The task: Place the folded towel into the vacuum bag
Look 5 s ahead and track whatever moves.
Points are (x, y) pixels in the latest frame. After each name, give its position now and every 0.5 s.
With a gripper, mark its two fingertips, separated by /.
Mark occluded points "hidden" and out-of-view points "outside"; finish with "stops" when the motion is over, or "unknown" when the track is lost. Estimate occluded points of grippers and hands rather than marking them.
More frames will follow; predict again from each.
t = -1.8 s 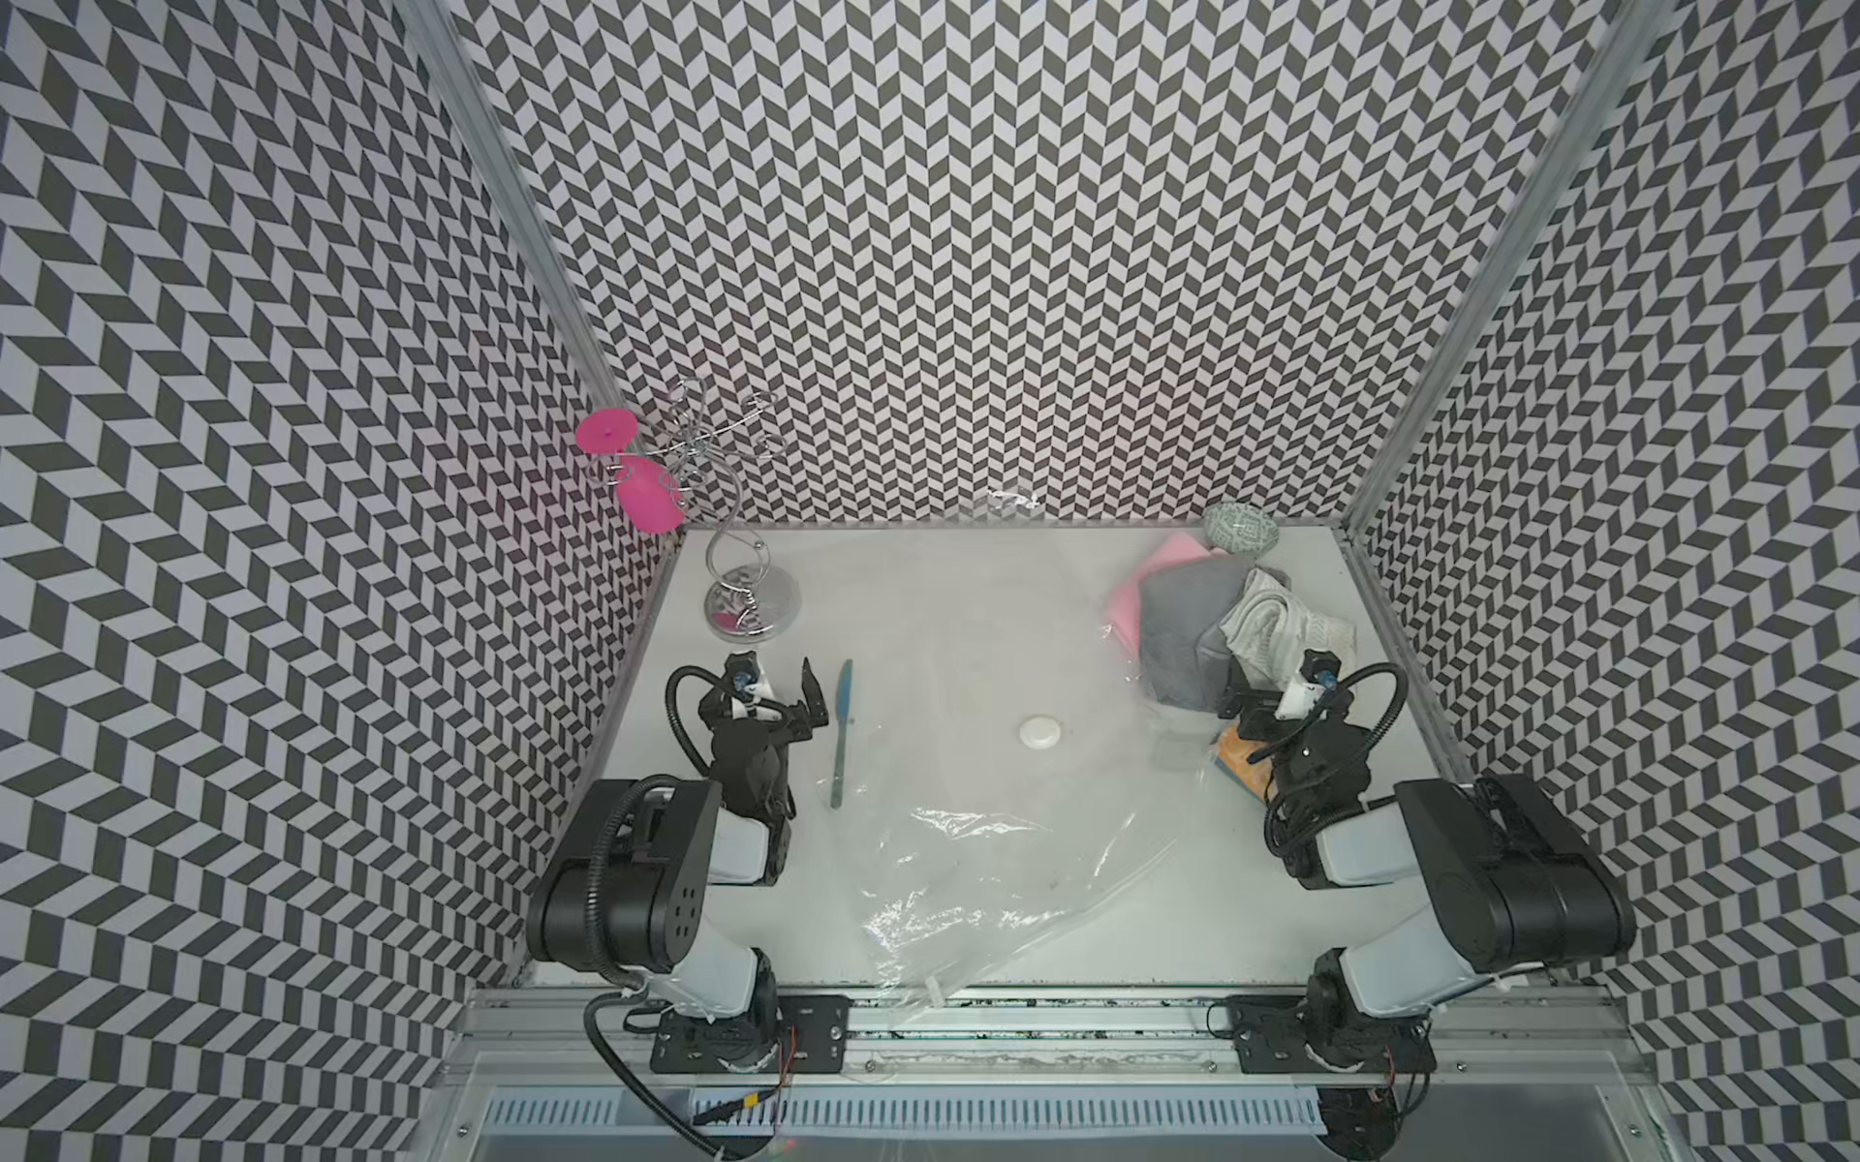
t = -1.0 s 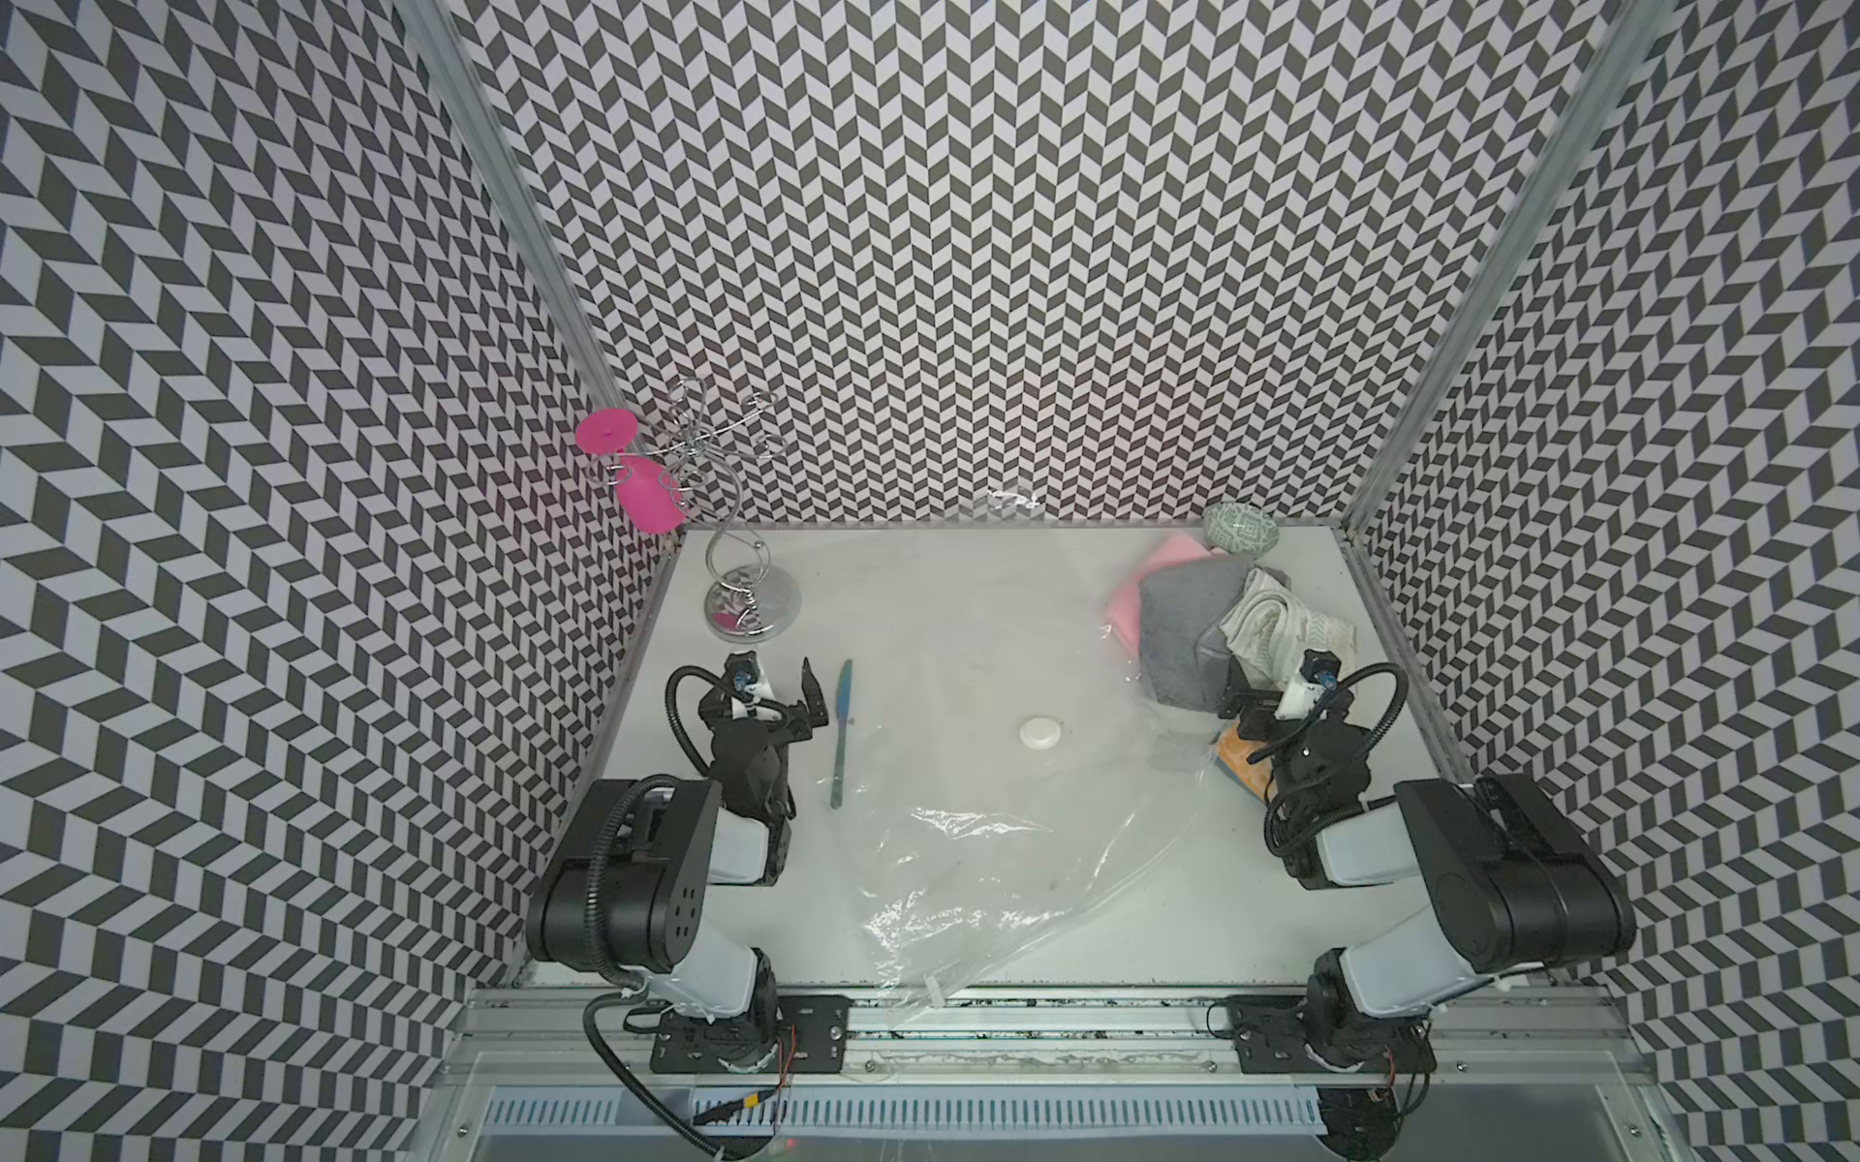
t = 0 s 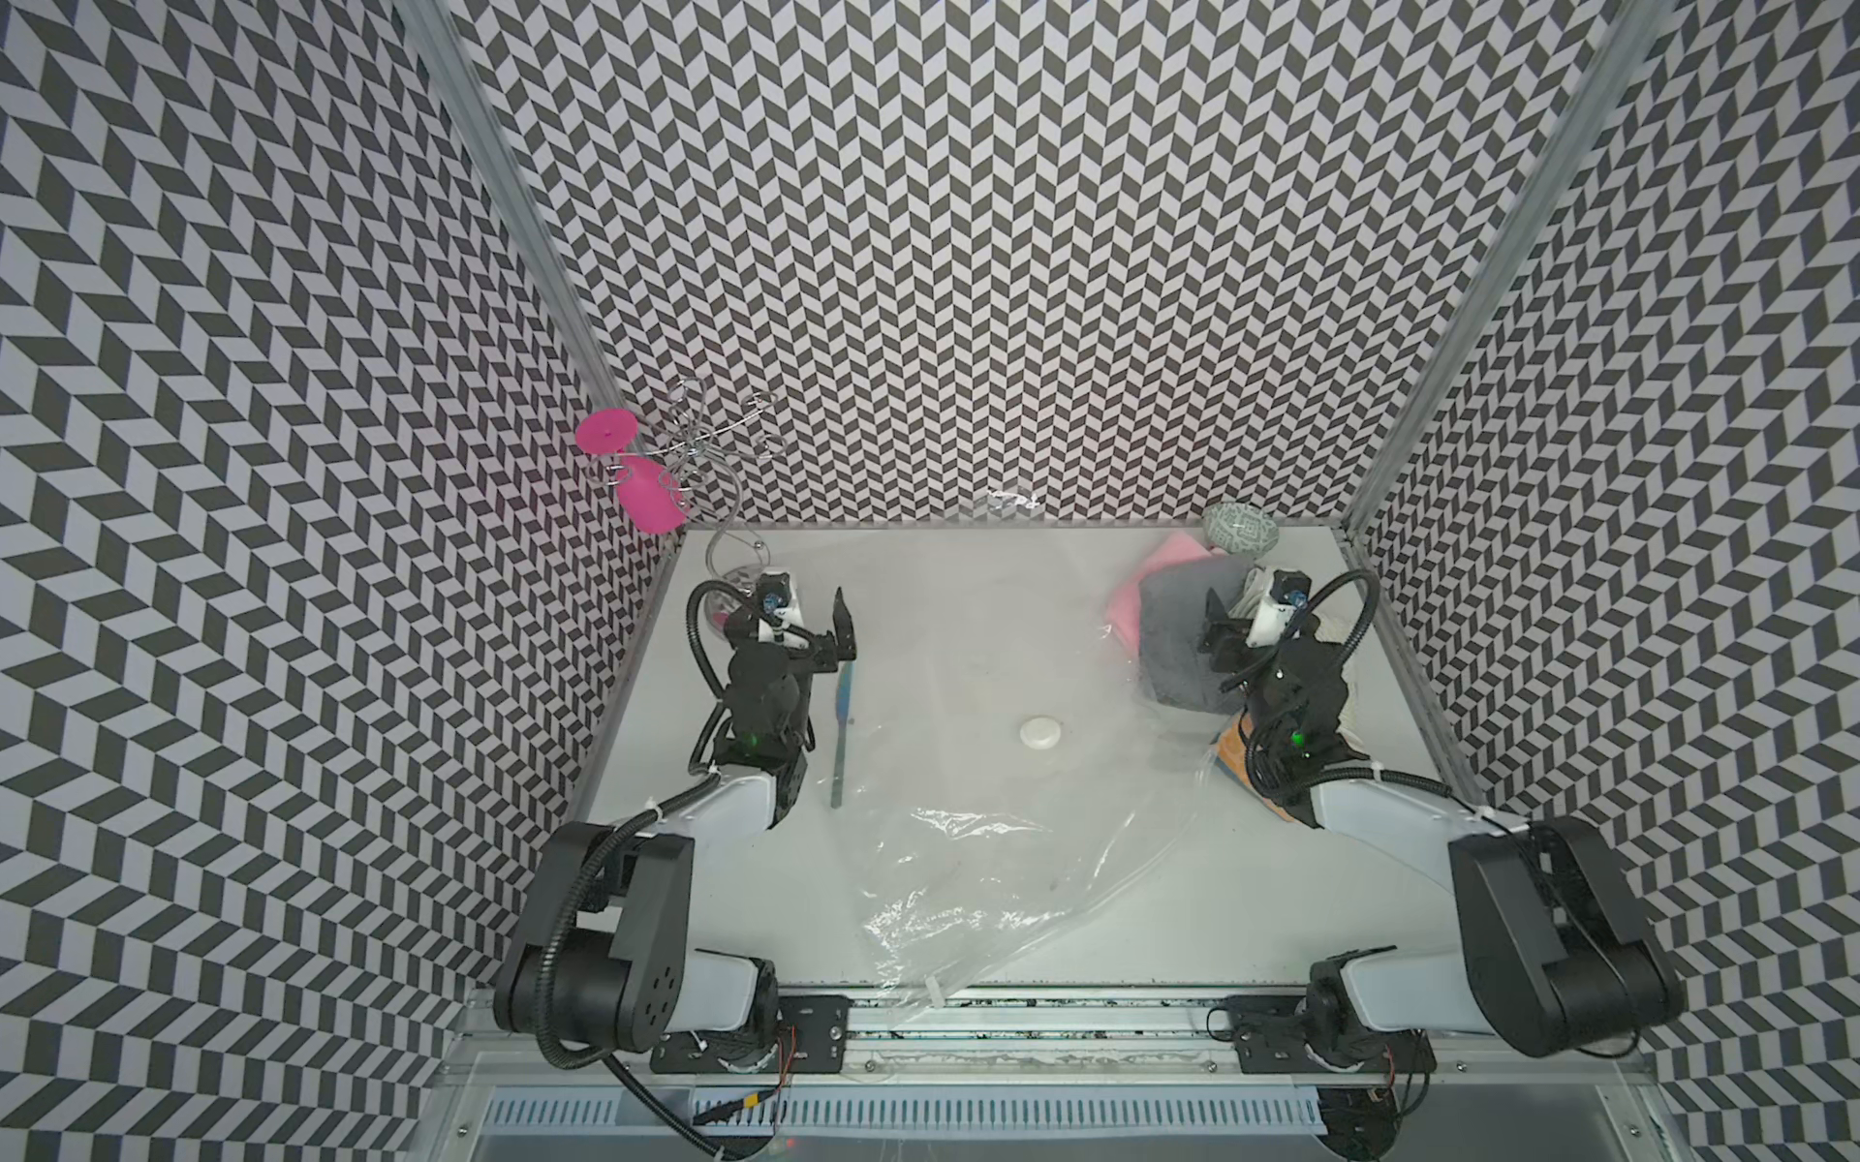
clear plastic vacuum bag: (1003, 741) (1003, 741) (1003, 741) (1003, 741) (996, 705) (994, 691) (997, 693) (997, 686) (994, 672) (994, 662) (994, 653)
robot's left gripper: (765, 594)/(840, 593) (1017, 648)/(1077, 700) (1102, 759)/(1140, 839) (1085, 785)/(1113, 842) (1086, 699)/(1087, 699) (1105, 667)/(1106, 667) (1114, 671)/(1115, 672) (1096, 642)/(1137, 667) (1054, 687)/(1103, 739) (1028, 692)/(1082, 738) (1050, 700)/(1052, 701)
robot's right gripper: (1210, 592)/(1273, 595) (1163, 574)/(1225, 590) (1161, 610)/(1223, 626) (1171, 621)/(1230, 640) (1150, 652)/(1200, 664) (1084, 739)/(1118, 720) (1060, 735)/(1087, 723) (1083, 725)/(1085, 725) (1080, 702)/(1082, 702) (1069, 675)/(1070, 675) (1073, 677)/(1076, 678)

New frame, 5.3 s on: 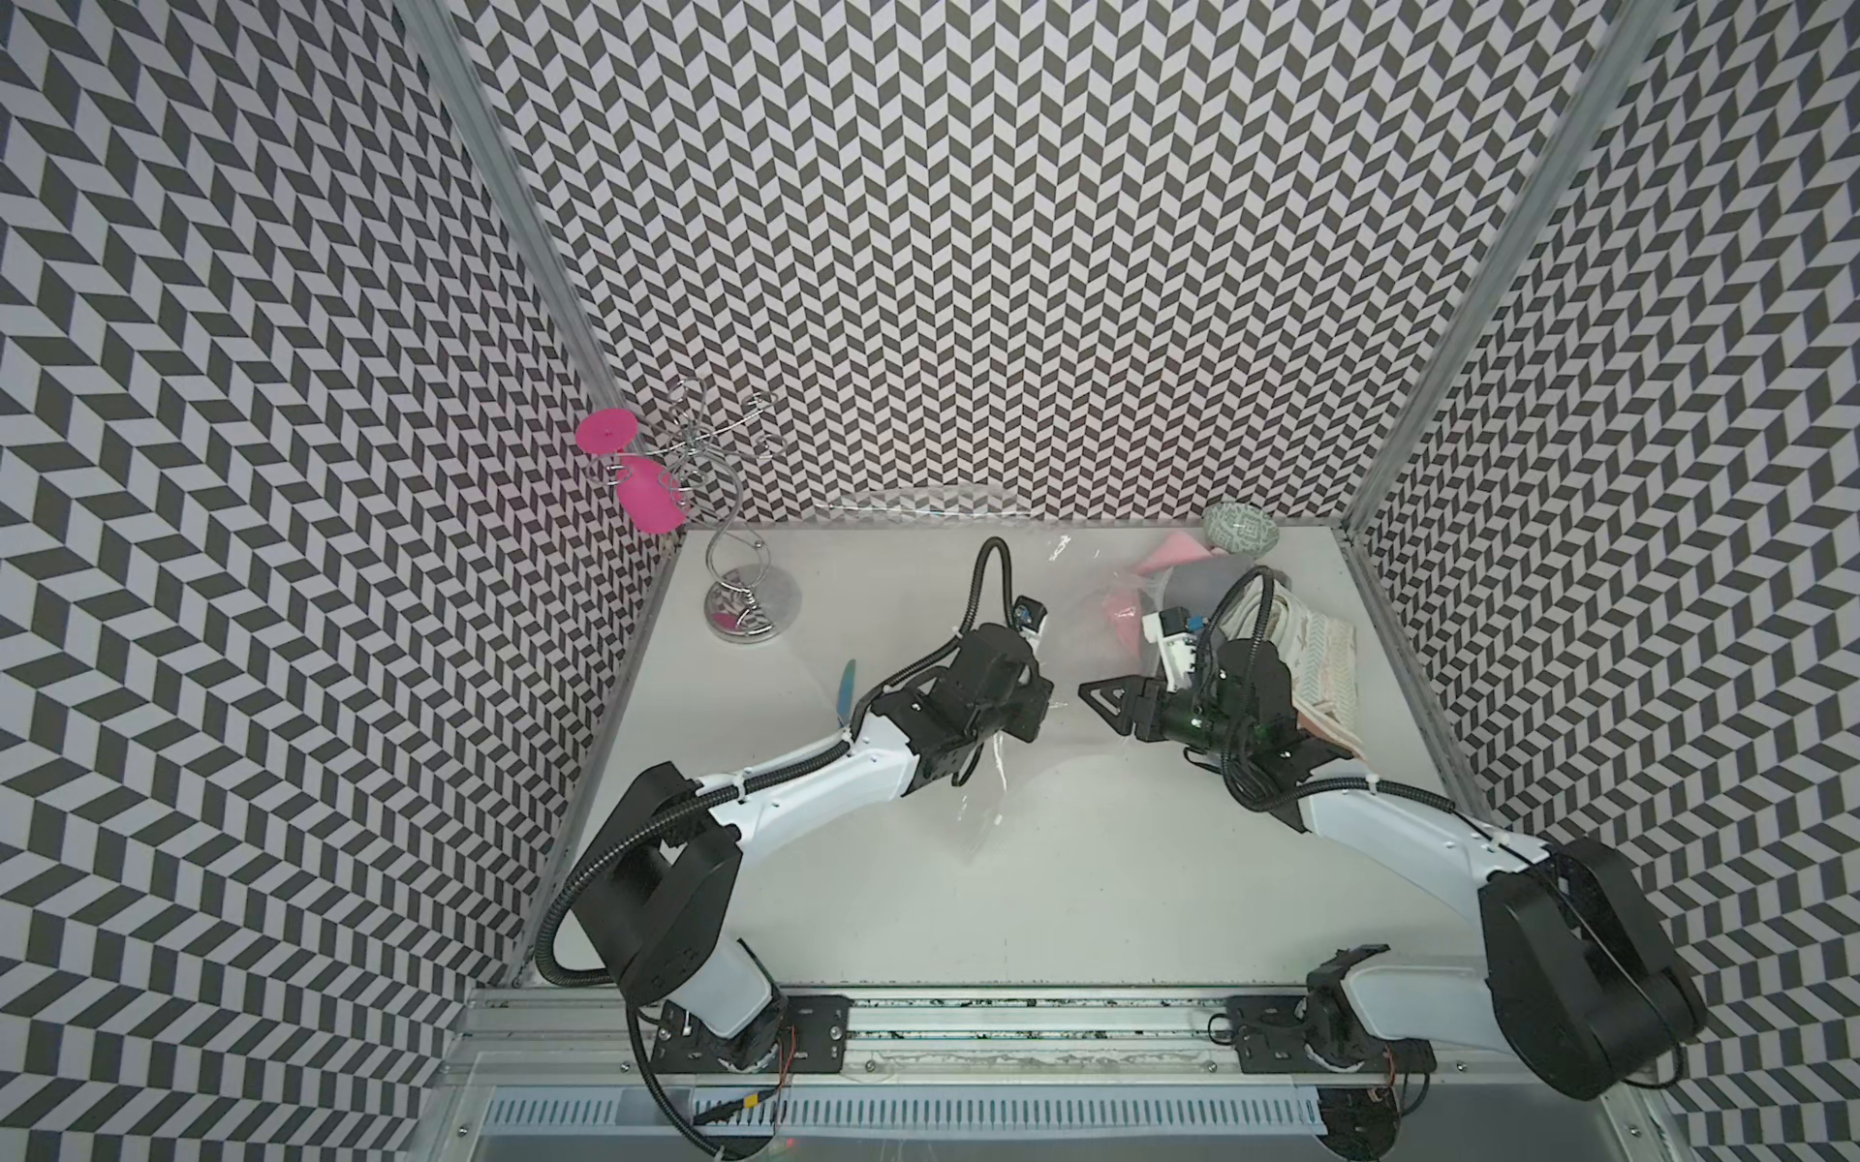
orange lettered towel: (1290, 747) (1290, 747) (1286, 748) (1283, 749) (1279, 749) (1279, 749) (1279, 749) (1278, 751) (1257, 723) (1182, 661) (1105, 638)
robot's left gripper: (1034, 677)/(1035, 677) (1039, 660)/(1040, 660) (1021, 641)/(1022, 642) (1022, 650)/(1023, 650) (1016, 646)/(1017, 646) (1023, 649)/(1025, 649) (1028, 649)/(1029, 649) (1029, 650)/(1030, 650) (1032, 653)/(1033, 653) (1033, 658)/(1034, 658) (1041, 634)/(1043, 634)
robot's right gripper: (1078, 690)/(1098, 691) (1106, 708)/(1128, 716) (1146, 710)/(1170, 728) (1106, 671)/(1136, 682) (1163, 655)/(1201, 668) (1285, 667)/(1326, 716) (1296, 765)/(1335, 822) (1284, 745)/(1320, 792) (1268, 757)/(1270, 761) (1220, 604)/(1223, 605) (1090, 683)/(1093, 683)

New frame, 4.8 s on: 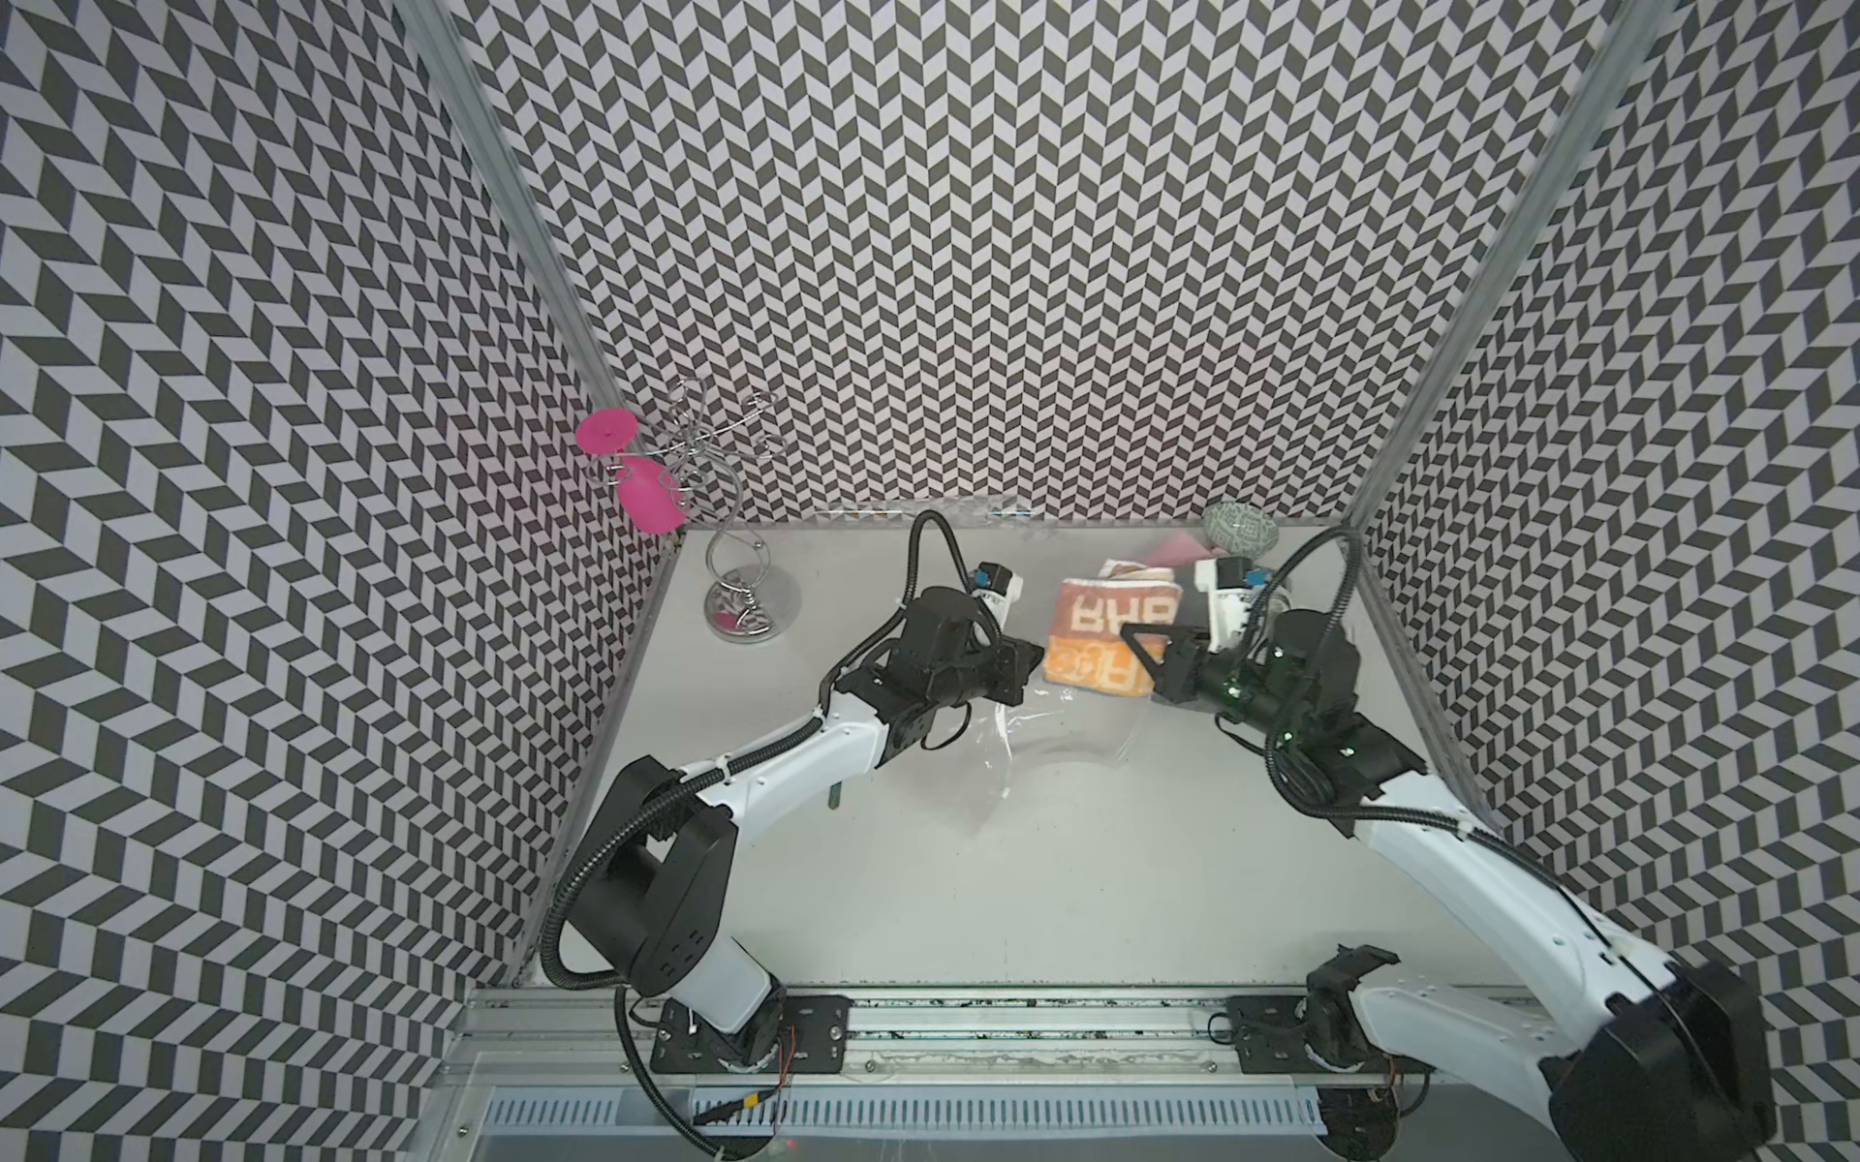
orange lettered towel: (1110, 633) (1097, 645) (1084, 657) (1054, 671) stops
cream patterned towel: (1287, 639) (1290, 644) (1293, 650) (1293, 651) (1293, 651) (1293, 651) (1293, 651) (1291, 648) (1293, 664) (1289, 703) (1267, 695)
robot's left gripper: (1041, 651)/(1042, 652) (1052, 628)/(1053, 628) (1098, 650)/(1098, 651) (1083, 643)/(1084, 643) (1054, 638)/(1055, 638) stops
robot's right gripper: (1124, 629)/(1126, 629) (1102, 697)/(1105, 698) (1082, 650)/(1084, 650) (1047, 639)/(1073, 651) (1144, 626)/(1177, 641) (1297, 588)/(1341, 635) (1329, 586)/(1366, 634) (1273, 573)/(1311, 620) (1234, 574)/(1278, 613) (1262, 629)/(1271, 637) (1265, 621)/(1269, 623)

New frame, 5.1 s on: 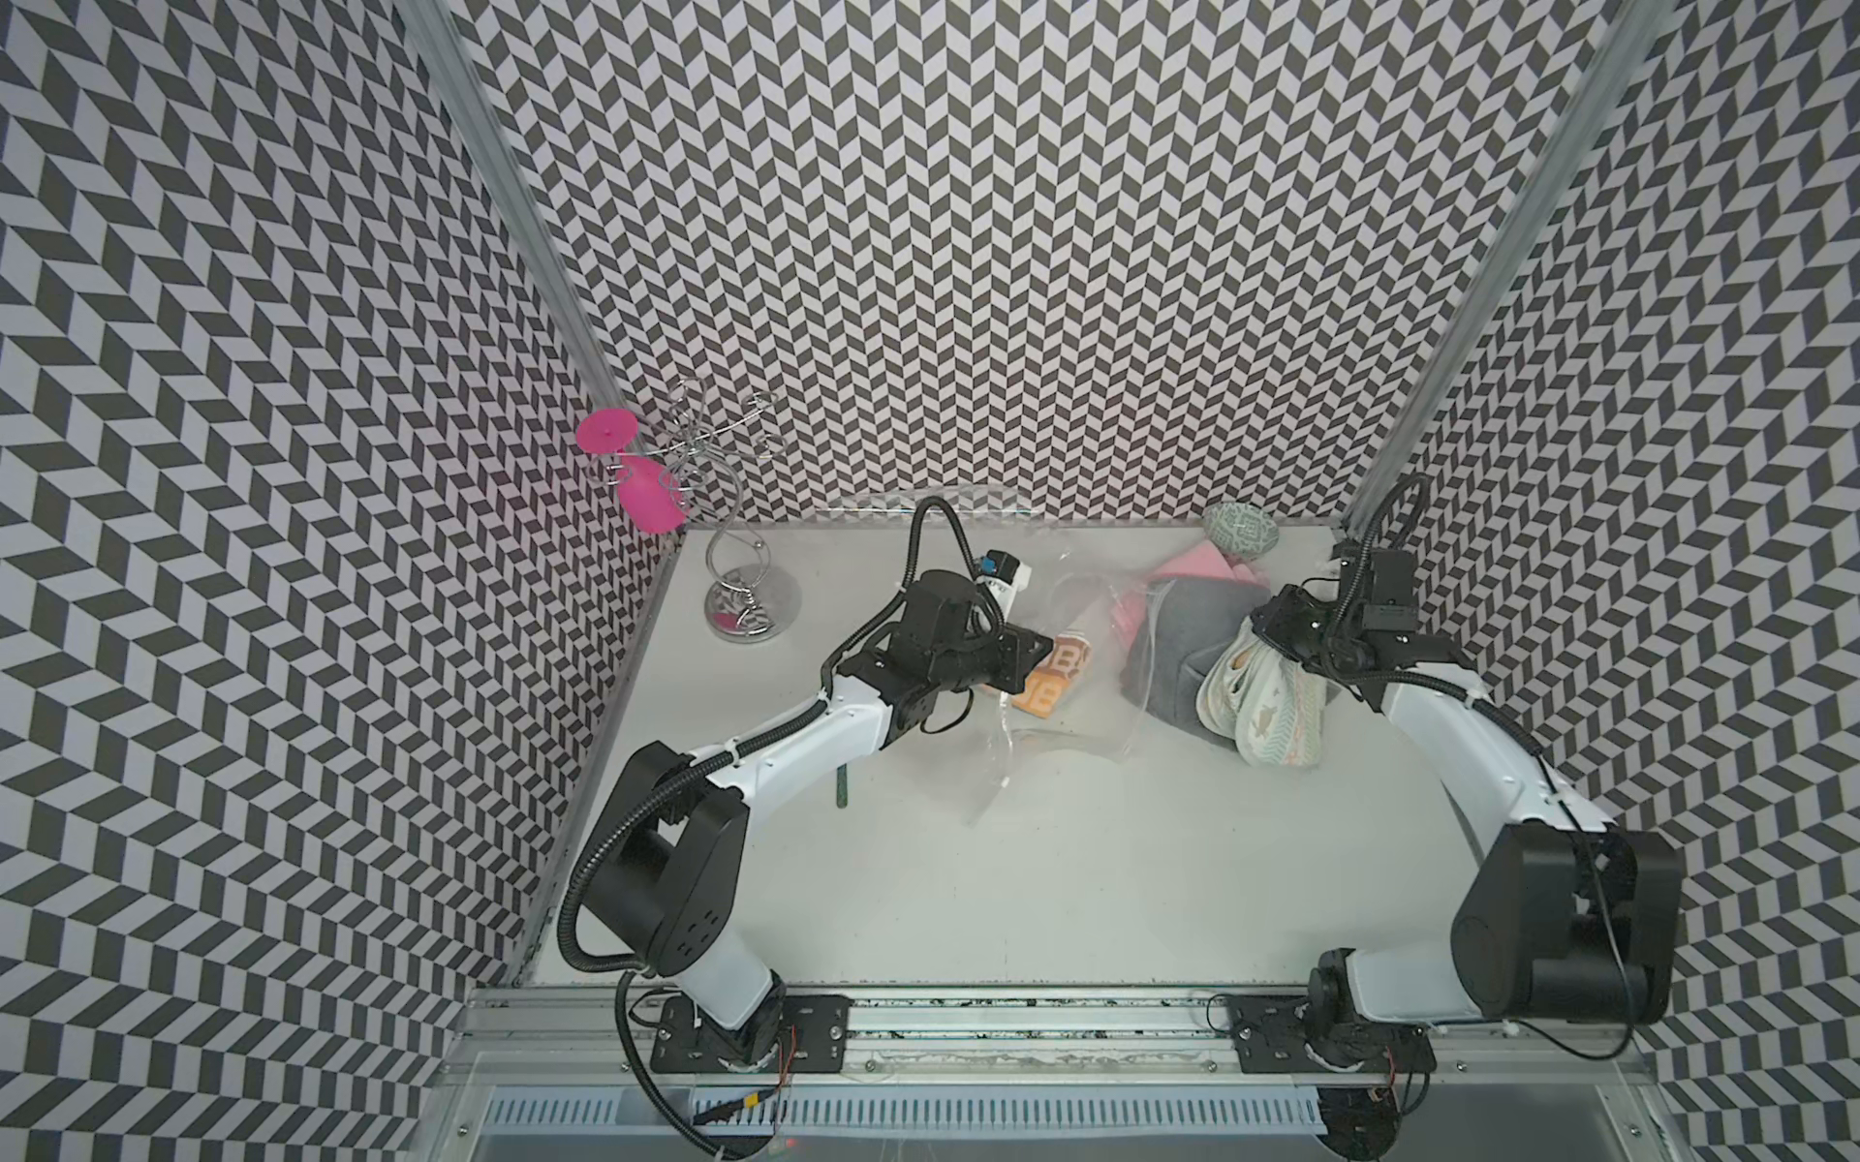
orange lettered towel: (1046, 674) (1046, 674) (1032, 674) (1010, 668) (994, 665) (994, 665) (994, 665) (994, 665) hidden hidden hidden
cream patterned towel: (1261, 691) (1176, 664) (1109, 678) (1079, 697) (1063, 707) (1085, 712) (1093, 712) (1092, 712) (1081, 705) (1067, 695) (1052, 685)
robot's left gripper: (1049, 642)/(1050, 643) (1049, 647)/(1050, 647) (1050, 646)/(1051, 646) (1068, 607)/(1069, 608) (1076, 617)/(1077, 618) (1074, 617)/(1075, 618) (1078, 622)/(1079, 622) (1081, 623)/(1082, 623) (1094, 641)/(1095, 642) (1108, 657)/(1109, 658) (1117, 685)/(1118, 686)
robot's right gripper: (1252, 614)/(1255, 617) (1142, 605)/(1145, 605) (1061, 625)/(1063, 625) (1041, 652)/(1044, 653) (1029, 610)/(1046, 625) (1085, 638)/(1117, 638) (1081, 666)/(1121, 666) (1127, 678)/(1160, 683) (1112, 689)/(1136, 685) (1085, 750)/(1111, 750) (1012, 683)/(1038, 687)

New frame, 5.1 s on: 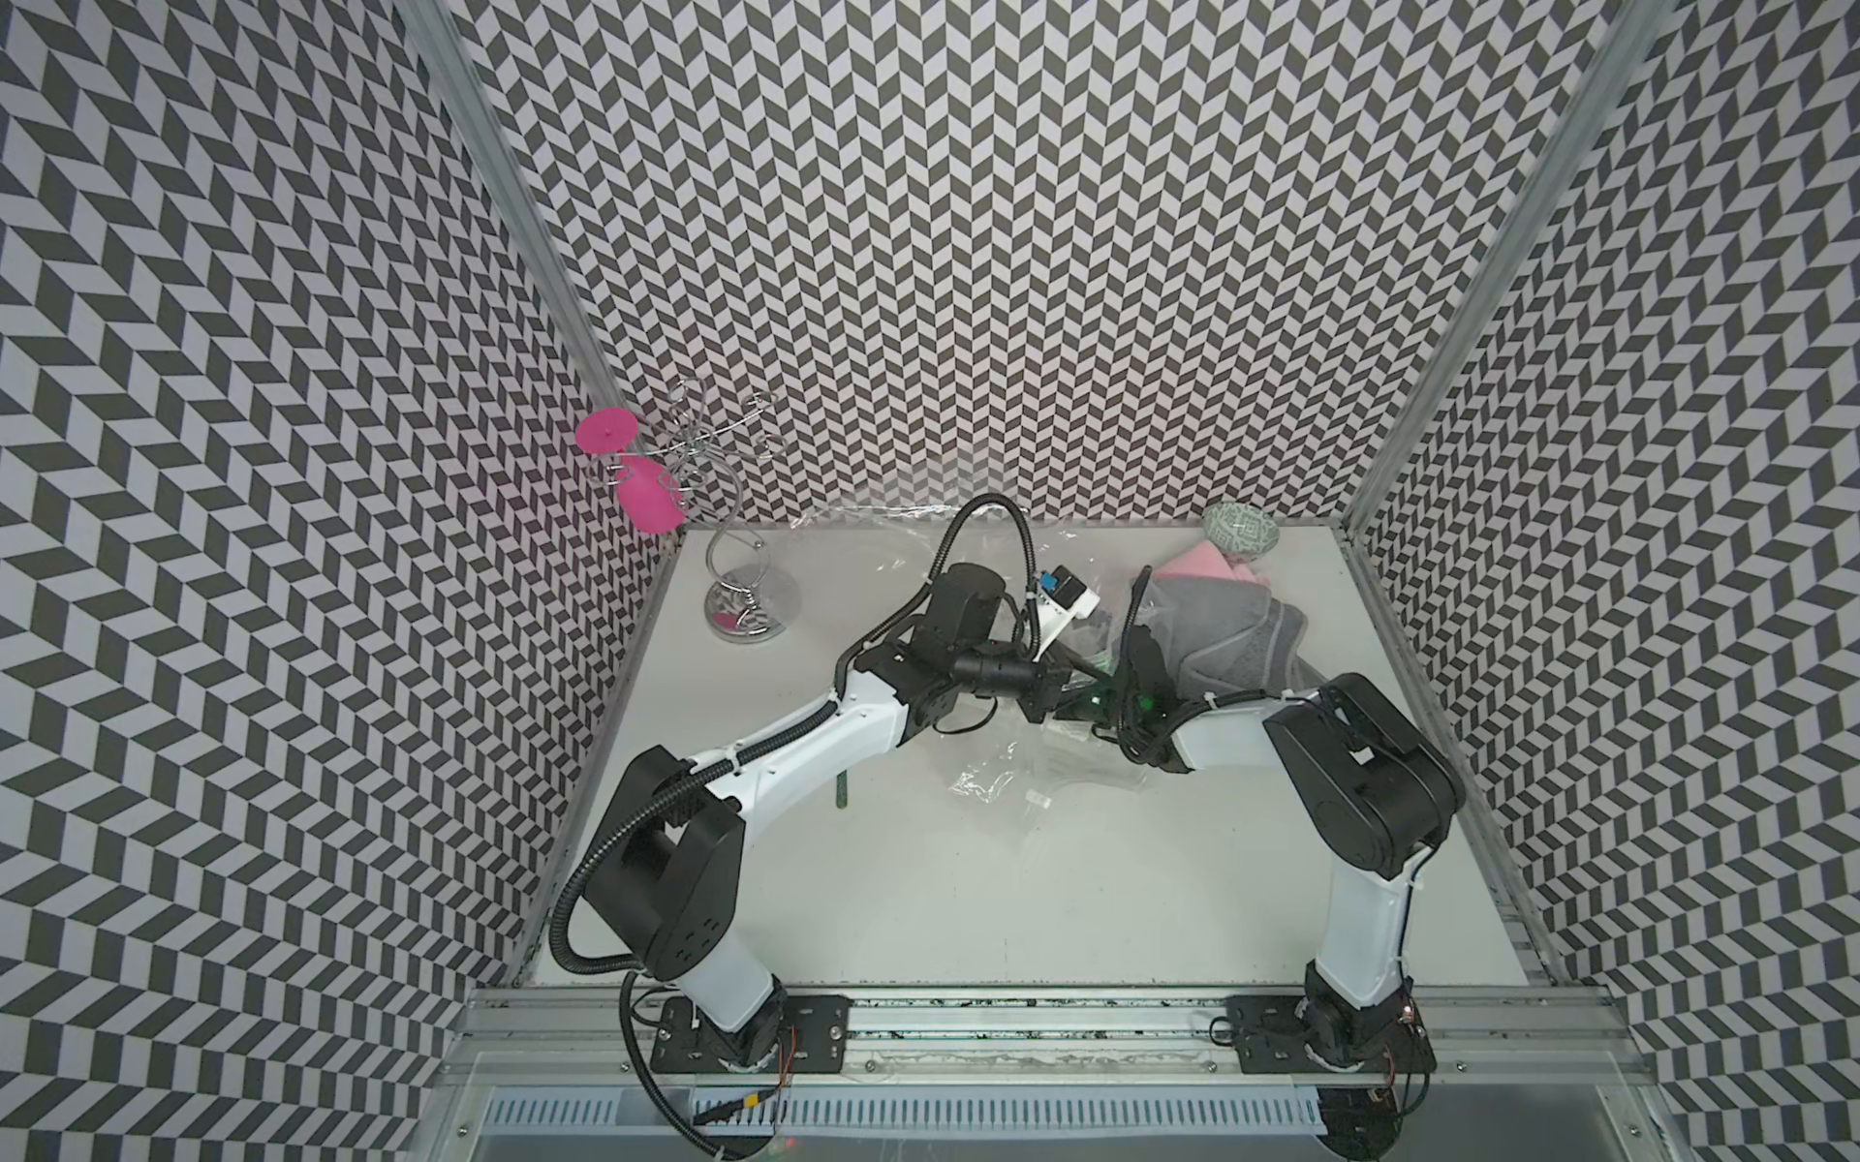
cream patterned towel: (1049, 683) (1067, 695) (1080, 703) (1081, 703) (1079, 701) (1075, 699) (1070, 696) (1066, 694) (1064, 694) (1064, 694) hidden
gray towel: (1229, 662) (1229, 662) (1229, 662) (1229, 662) (1229, 662) (1226, 663) (1221, 664) (1210, 665) (1218, 668) (1218, 673) (1174, 678)
robot's left gripper: (1112, 683)/(1112, 684) (1082, 648)/(1083, 648) (1068, 648)/(1068, 648) (1067, 649)/(1068, 649) (1063, 647)/(1064, 647) (1043, 638)/(1043, 638) stops
robot's right gripper: (1007, 678)/(1034, 681) (1082, 700)/(1122, 705) (1169, 614)/(1221, 621) (1235, 619)/(1289, 655) (1245, 609)/(1294, 650) (1224, 604)/(1283, 636) (1234, 638)/(1291, 674) (1219, 657)/(1245, 681) (1236, 660)/(1240, 664) (1273, 624)/(1278, 627) (1218, 583)/(1222, 583)

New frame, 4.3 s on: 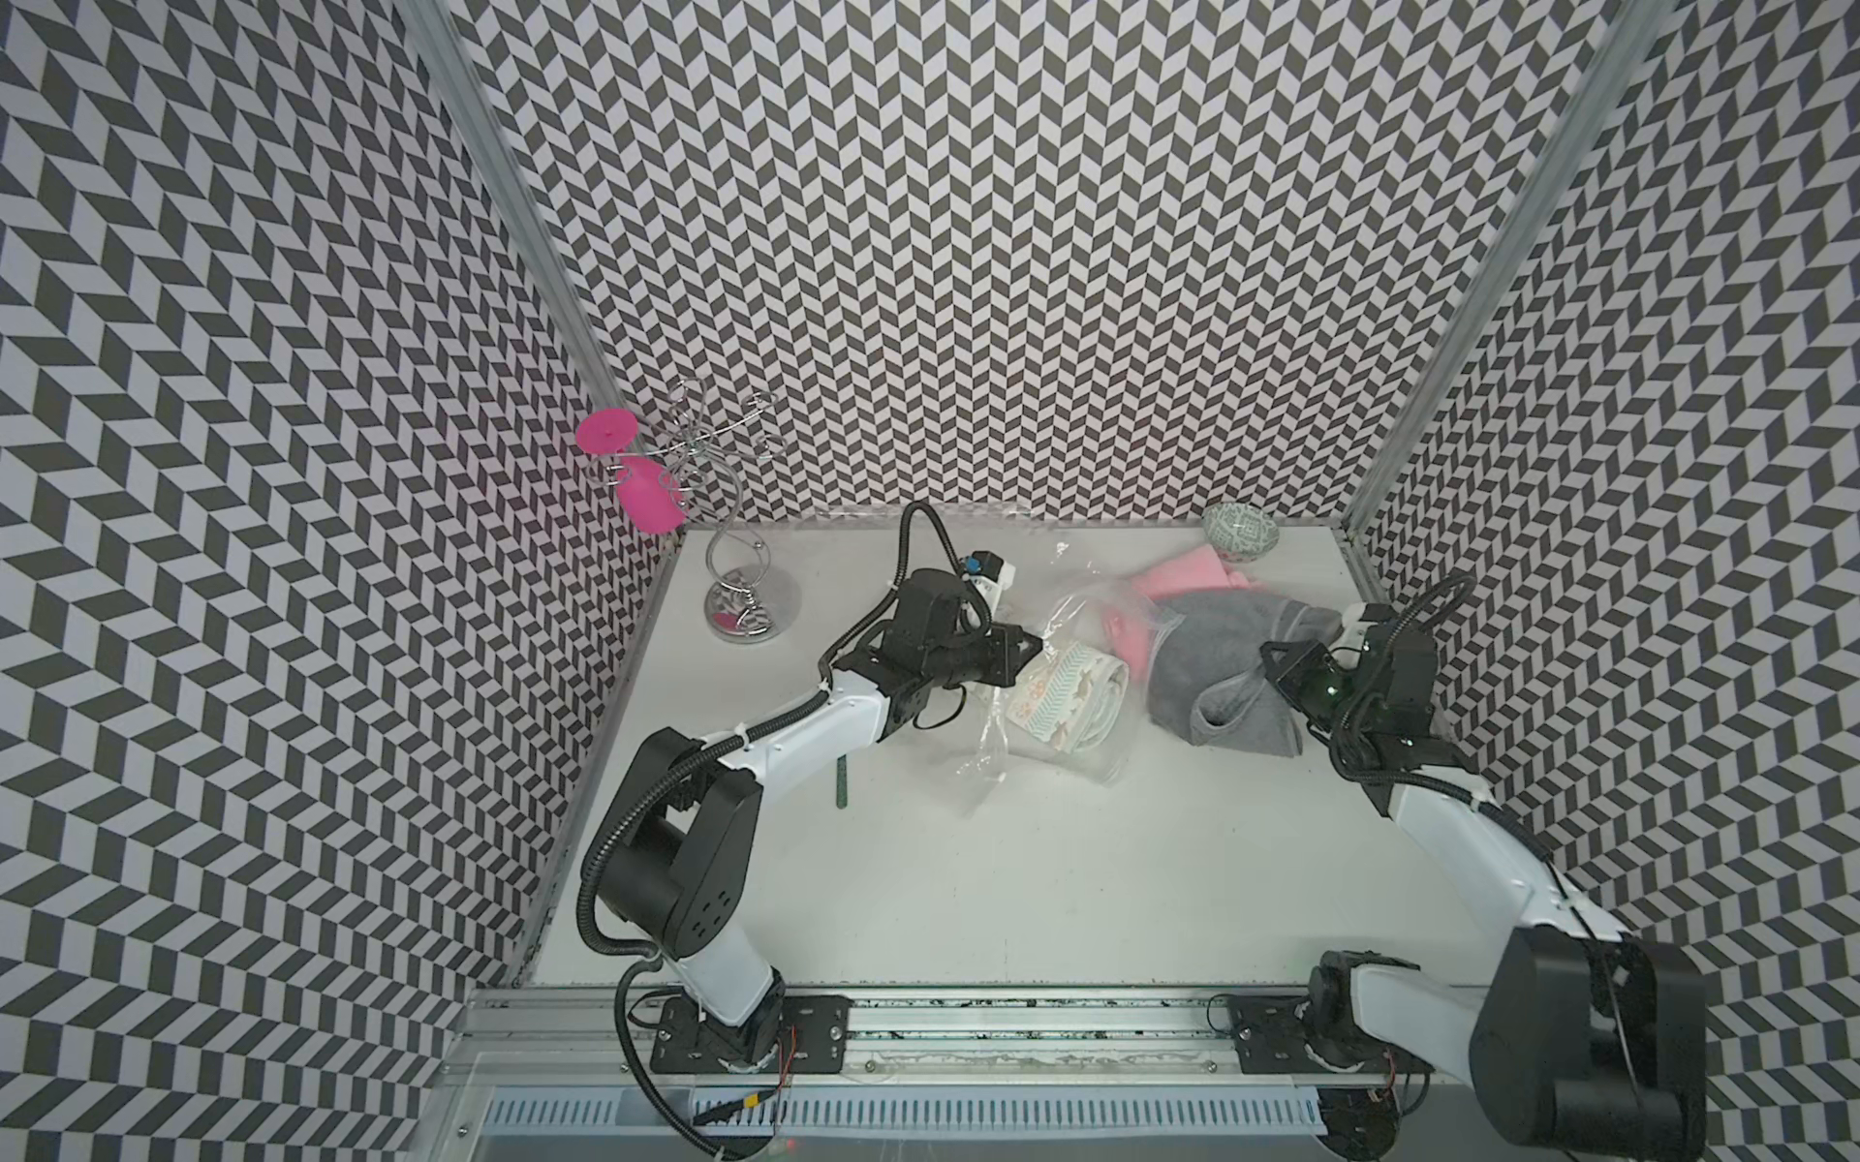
cream patterned towel: (1064, 694) hidden hidden hidden hidden hidden hidden (945, 601) (914, 576) (897, 566) (889, 564)
gray towel: (1235, 671) (1192, 676) (1148, 681) (1104, 686) (1092, 676) (1080, 666) (1080, 673) (1065, 672) (1038, 641) (1023, 625) (1017, 619)
robot's left gripper: (1039, 642)/(1040, 642) (1038, 642)/(1039, 642) (1047, 621)/(1048, 621) (1053, 608)/(1054, 608) (1079, 610)/(1080, 610) (1079, 650)/(1080, 650) (1083, 656)/(1084, 656) (1092, 644)/(1093, 644) (1109, 664)/(1110, 665) (1100, 662)/(1101, 663) (1057, 637)/(1058, 637)
robot's right gripper: (1263, 647)/(1267, 651) (1238, 583)/(1242, 584) (1175, 626)/(1179, 625) (1136, 681)/(1141, 681) (1053, 709)/(1056, 707) (1079, 615)/(1083, 617) (1101, 649)/(1133, 662) (1079, 744)/(1086, 743) (1033, 719)/(1049, 719) (989, 665)/(1015, 671) (1080, 692)/(1120, 687)

